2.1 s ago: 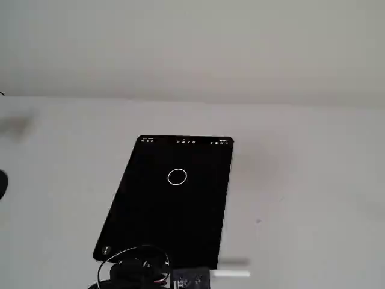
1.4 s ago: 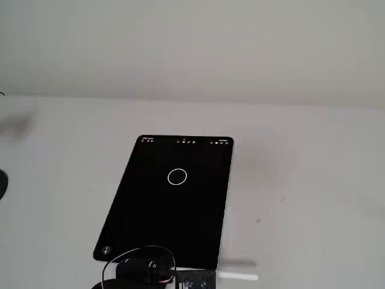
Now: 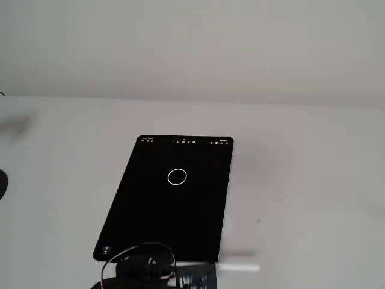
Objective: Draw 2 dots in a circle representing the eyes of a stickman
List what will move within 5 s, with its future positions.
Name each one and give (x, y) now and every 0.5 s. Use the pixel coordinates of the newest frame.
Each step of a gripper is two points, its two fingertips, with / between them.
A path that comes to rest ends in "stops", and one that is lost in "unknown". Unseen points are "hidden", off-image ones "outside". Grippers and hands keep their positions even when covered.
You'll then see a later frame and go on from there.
white stylus: (205, 266) (182, 188) (159, 142) (178, 138) (177, 139) (174, 140) (172, 142) (170, 143) (170, 144) (172, 141) (176, 139)
black robot gripper: (170, 268)/(170, 262) (161, 211)/(156, 206) (161, 175)/(155, 174) (182, 164)/(176, 164) (180, 164)/(174, 164) (178, 165)/(172, 165) (176, 165)/(170, 165) (174, 165)/(168, 166) (174, 165)/(168, 166) (176, 165)/(170, 165) (178, 164)/(172, 164)

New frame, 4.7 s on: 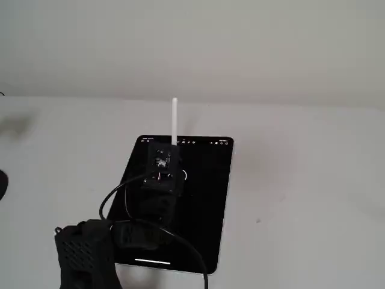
white stylus: (174, 139) (176, 139) (178, 140) (177, 141) (178, 143) (179, 144) (178, 144) (180, 144) (200, 132) (199, 169) (198, 206)
black robot gripper: (177, 164)/(171, 164) (180, 164)/(174, 164) (182, 165)/(176, 165) (182, 166)/(176, 166) (182, 166)/(176, 166) (183, 167)/(177, 167) (183, 167)/(177, 168) (183, 168)/(177, 168) (185, 160)/(180, 156) (174, 186)/(171, 181) (162, 212)/(161, 205)

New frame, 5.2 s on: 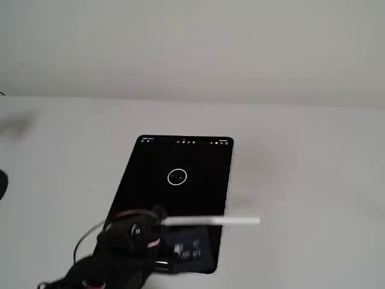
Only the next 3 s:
white stylus: (197, 221) (201, 241) (205, 261) (208, 276) stops
black robot gripper: (158, 222)/(158, 215) (163, 242)/(164, 235) (169, 261)/(170, 255) (174, 277)/(174, 271) stops

